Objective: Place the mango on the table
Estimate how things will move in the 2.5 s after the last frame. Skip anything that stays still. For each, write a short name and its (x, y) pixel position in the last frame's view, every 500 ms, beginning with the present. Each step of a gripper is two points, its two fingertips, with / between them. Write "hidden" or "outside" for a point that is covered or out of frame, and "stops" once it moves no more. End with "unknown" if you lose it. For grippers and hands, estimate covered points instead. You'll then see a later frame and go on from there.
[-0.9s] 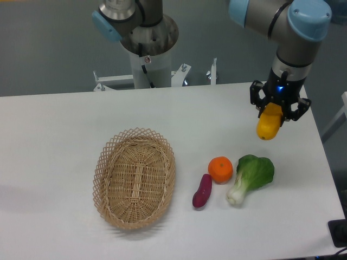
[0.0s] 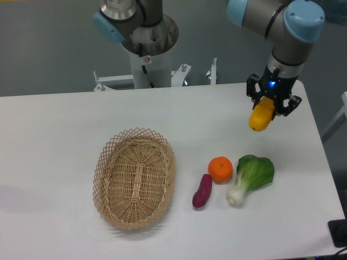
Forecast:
yellow mango: (262, 114) (263, 113) (259, 116) (257, 119) (256, 120) (258, 117)
gripper: (270, 116)/(257, 109) (272, 116)/(261, 108) (267, 118)/(258, 110) (263, 121)/(253, 113) (273, 123)/(253, 106) (292, 120)/(268, 103)

